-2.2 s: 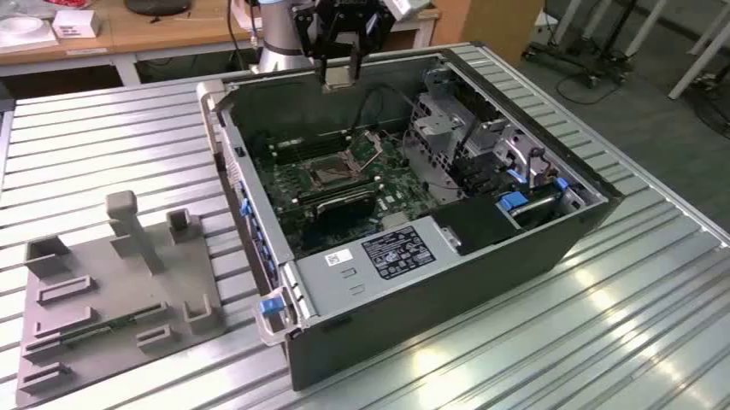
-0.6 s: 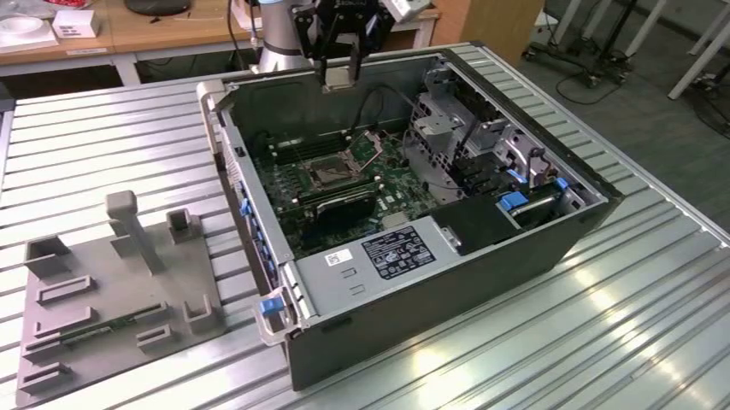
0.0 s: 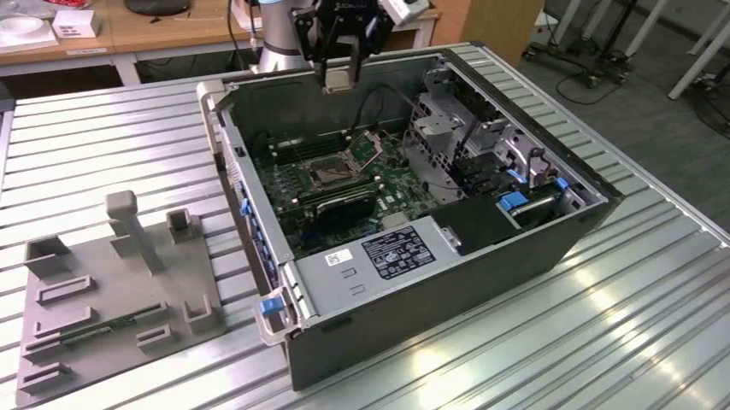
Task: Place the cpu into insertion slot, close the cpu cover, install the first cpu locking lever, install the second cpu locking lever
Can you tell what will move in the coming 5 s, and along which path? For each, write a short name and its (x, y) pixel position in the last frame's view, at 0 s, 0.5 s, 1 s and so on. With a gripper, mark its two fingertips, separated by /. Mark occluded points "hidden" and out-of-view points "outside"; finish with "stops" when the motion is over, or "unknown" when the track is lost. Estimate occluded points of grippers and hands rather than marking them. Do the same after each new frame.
silver square CPU: (338, 81) (338, 83) (338, 84) (338, 87) (338, 87) (339, 88) (339, 89) (340, 90) (339, 93) (338, 98) (338, 102)
gripper: (352, 83)/(323, 87) (352, 84)/(324, 89) (352, 85)/(324, 89) (352, 87)/(324, 92) (353, 87)/(324, 92) (354, 89)/(326, 94) (355, 91)/(327, 96) (355, 91)/(327, 96) (355, 93)/(327, 98) (353, 98)/(326, 103) (353, 103)/(326, 109)

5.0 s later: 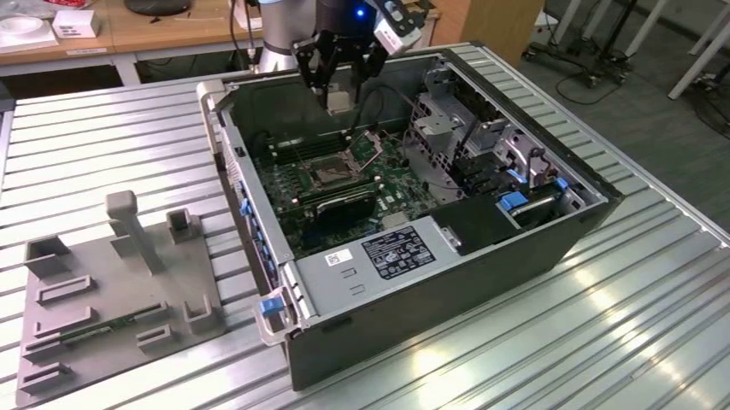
silver square CPU: (338, 102) (338, 104) (338, 106) (338, 108) (338, 110) (337, 111) (337, 112) (337, 114) (336, 115) (335, 120) (334, 124)
gripper: (353, 103)/(326, 109) (352, 105)/(325, 111) (352, 105)/(325, 111) (352, 106)/(325, 112) (352, 110)/(325, 116) (351, 111)/(325, 117) (351, 111)/(325, 117) (351, 112)/(325, 118) (350, 115)/(324, 121) (349, 120)/(323, 125) (348, 123)/(322, 129)

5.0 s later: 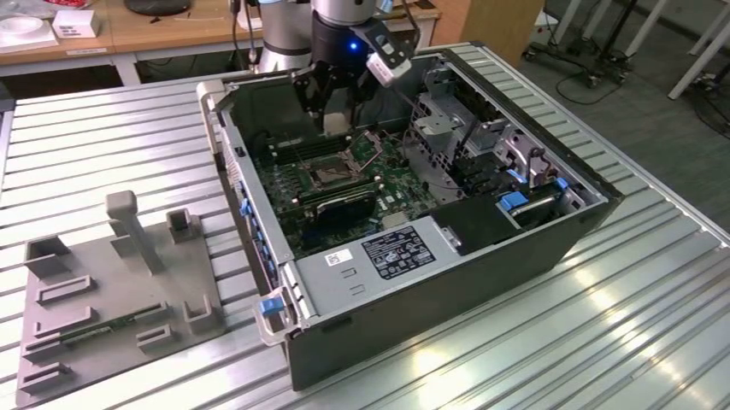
gripper: (348, 123)/(322, 129) (348, 125)/(322, 131) (348, 125)/(322, 131) (348, 126)/(322, 131) (349, 128)/(323, 132) (351, 130)/(323, 132) (352, 132)/(324, 133) (352, 134)/(325, 133) (353, 136)/(326, 134) stops

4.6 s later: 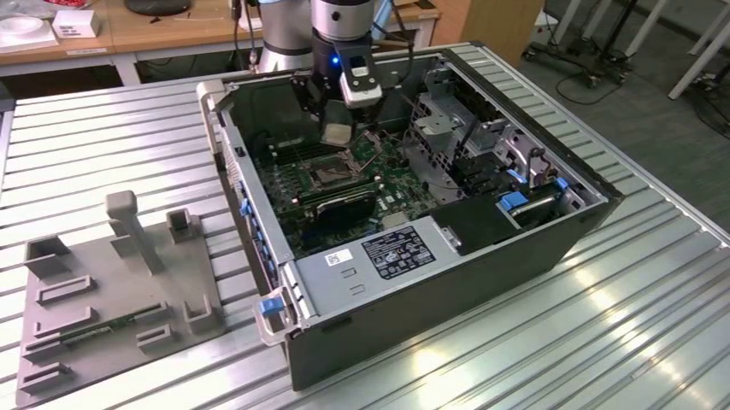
gripper: (354, 139)/(327, 134) (354, 141)/(328, 135) (355, 143)/(329, 136) (355, 145)/(331, 136) (355, 147)/(332, 137) (355, 149)/(333, 137) (355, 149)/(333, 138) stops

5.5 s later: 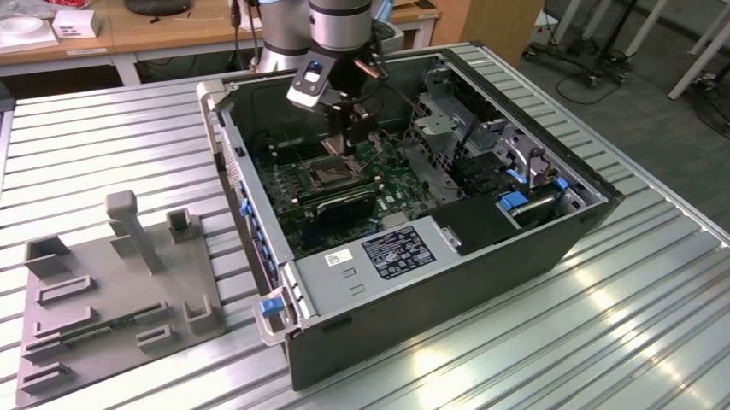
silver square CPU: (336, 145) (336, 146) (336, 147) (336, 148) (335, 148) (334, 150) (334, 152) (333, 154) stops
gripper: (352, 156)/(339, 140) (351, 158)/(340, 141) (351, 158)/(340, 141) (350, 158)/(340, 140) (349, 160)/(339, 142) (348, 162)/(338, 145) (347, 165)/(337, 148) (347, 166)/(337, 149) stops

